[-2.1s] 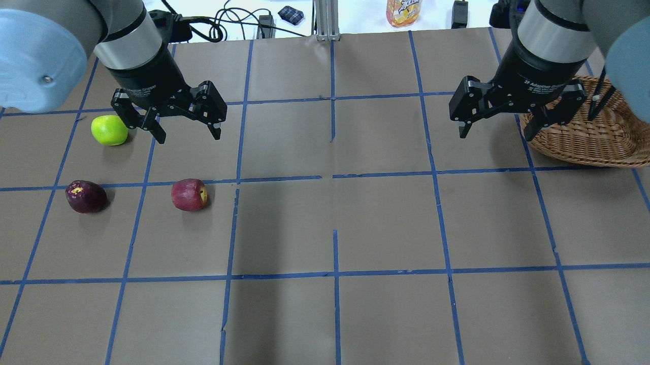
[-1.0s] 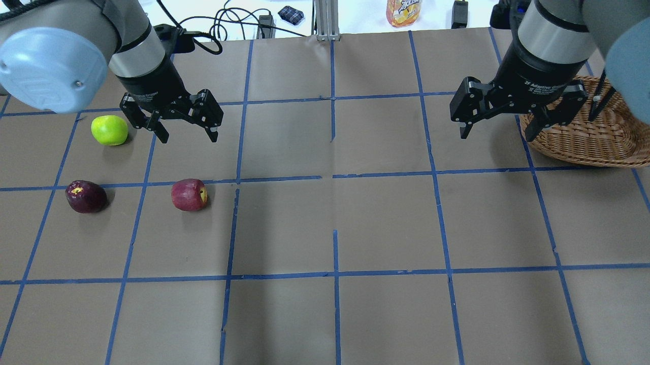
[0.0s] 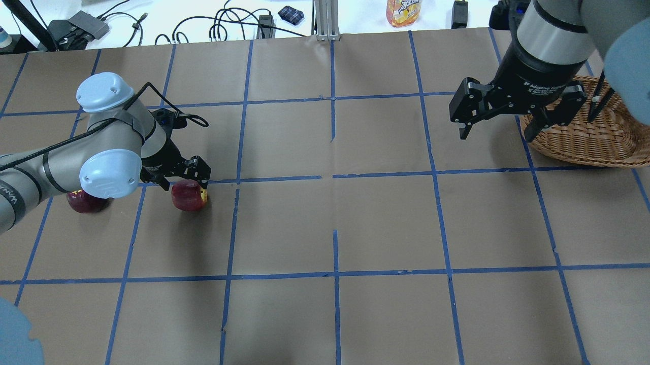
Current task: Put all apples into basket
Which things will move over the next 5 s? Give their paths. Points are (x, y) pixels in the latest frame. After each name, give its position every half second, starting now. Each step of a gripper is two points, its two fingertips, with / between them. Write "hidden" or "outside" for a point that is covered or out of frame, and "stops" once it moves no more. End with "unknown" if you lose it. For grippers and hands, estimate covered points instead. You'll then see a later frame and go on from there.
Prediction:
red apple: (190, 195) (232, 192) (274, 189) (316, 187) (354, 191) (387, 194) (398, 193) stops
robot's left gripper: (169, 186)/(204, 185) (174, 195)/(206, 192) (207, 185)/(233, 181) (298, 186)/(325, 182) (345, 192)/(373, 187) (333, 184)/(371, 177) (240, 162)/(280, 161) (134, 157)/(172, 155) (75, 165)/(108, 169) (51, 178)/(84, 184) (59, 183)/(90, 190)
robot's right gripper: (464, 135)/(523, 138) (464, 135)/(523, 138) (464, 135)/(524, 138) (465, 135)/(524, 137) (463, 131)/(522, 133) (465, 135)/(523, 138) (471, 139)/(525, 144) (433, 141)/(479, 147) (399, 157)/(440, 164) (389, 169)/(427, 176) (382, 175)/(419, 183)

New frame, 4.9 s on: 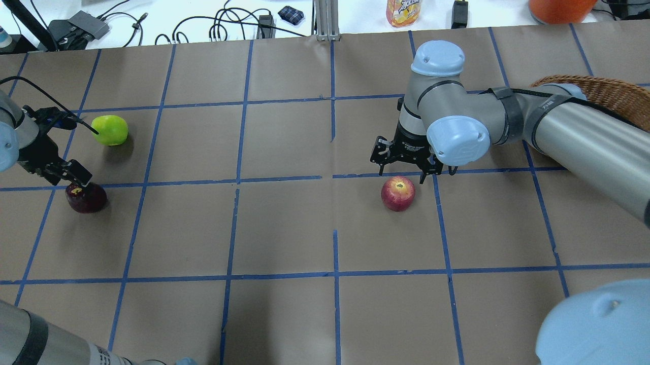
red apple: (398, 193) (398, 193) (399, 190) (428, 149) (548, 102) (629, 111) (641, 121) (635, 122) (634, 121) (634, 121) hidden
dark red apple: (86, 197) (86, 197) (82, 193) (103, 166) (212, 166) (305, 185) (335, 187) (337, 169) (340, 172) (339, 168) (339, 166)
robot's left gripper: (58, 182)/(89, 189) (64, 190)/(93, 196) (67, 192)/(93, 196) (84, 161)/(112, 167) (193, 162)/(226, 161) (291, 188)/(324, 180) (319, 199)/(354, 190) (291, 170)/(329, 159) (171, 138)/(210, 136) (105, 135)/(142, 136) (85, 134)/(120, 136)
robot's right gripper: (383, 174)/(420, 181) (382, 188)/(418, 196) (383, 190)/(415, 197) (408, 148)/(440, 156) (529, 92)/(568, 95) (616, 112)/outside (629, 121)/outside (624, 119)/outside (610, 104)/outside (538, 81)/(584, 85) (400, 100)/(437, 114)

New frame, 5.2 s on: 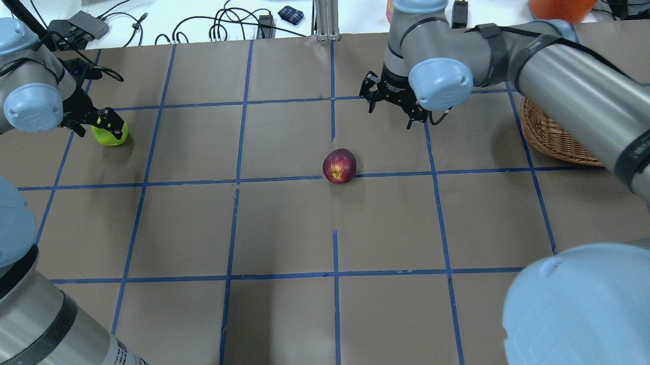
dark red apple: (339, 166) (339, 166) (338, 167) (336, 165) (348, 154) (468, 112) (515, 118) (560, 125) (605, 132) (625, 138) (627, 139)
green apple: (110, 130) (110, 130) (109, 128) (111, 124) (139, 127) (210, 147) (257, 158) (303, 168) (348, 178) (353, 184) (352, 183)
robot's left gripper: (84, 133)/(118, 136) (90, 135)/(123, 137) (91, 127)/(123, 129) (92, 121)/(121, 123) (122, 127)/(151, 127) (189, 146)/(221, 144) (294, 171)/(327, 160) (334, 185)/(366, 173) (329, 178)/(365, 166) (289, 150)/(326, 139) (202, 131)/(242, 127)
robot's right gripper: (376, 111)/(411, 125) (339, 135)/(370, 152) (329, 149)/(359, 166) (323, 160)/(353, 176) (330, 147)/(359, 162) (443, 107)/(478, 118) (555, 108)/(594, 110) (599, 121)/(636, 118) (600, 126)/(637, 123) (601, 109)/(644, 105) (520, 87)/(567, 89)

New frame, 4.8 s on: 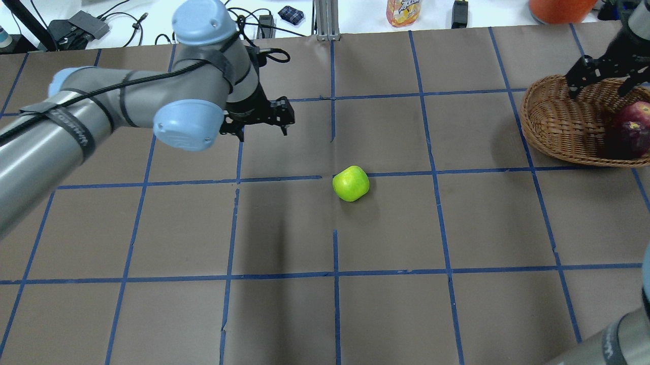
green apple: (350, 184) (354, 183) (354, 182) (354, 182) (354, 182) (354, 182) (353, 183) (353, 183) (354, 183) (356, 180) (377, 153)
robot's left gripper: (247, 138)/(286, 132) (179, 127)/(223, 125) (157, 119)/(206, 116) (153, 124)/(203, 121) (155, 135)/(204, 131) stops
robot's right gripper: (574, 96)/(619, 94) (457, 91)/(502, 97) (377, 121)/(415, 134) (348, 139)/(381, 158) (337, 153)/(372, 166) (335, 165)/(372, 169) (330, 177)/(366, 176) (338, 183)/(375, 178) (339, 186)/(374, 180) (339, 183)/(373, 177) (357, 157)/(392, 152)

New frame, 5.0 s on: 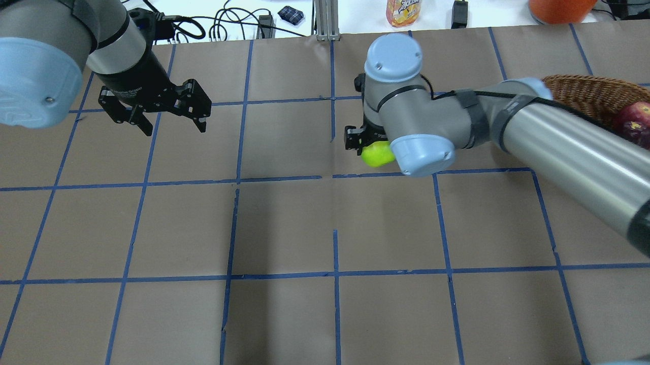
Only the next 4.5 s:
green apple: (378, 151) (489, 98) (574, 85) (575, 101) (577, 116) (583, 116) stops
robot's right gripper: (361, 152)/(397, 148) (480, 79)/(523, 79) (564, 82)/(605, 82) (567, 103)/(604, 104) (566, 107)/(605, 109) (577, 105)/(619, 107) (575, 91)/(626, 98) (516, 98)/(573, 100) (462, 114)/(519, 114) (455, 127)/(512, 126)

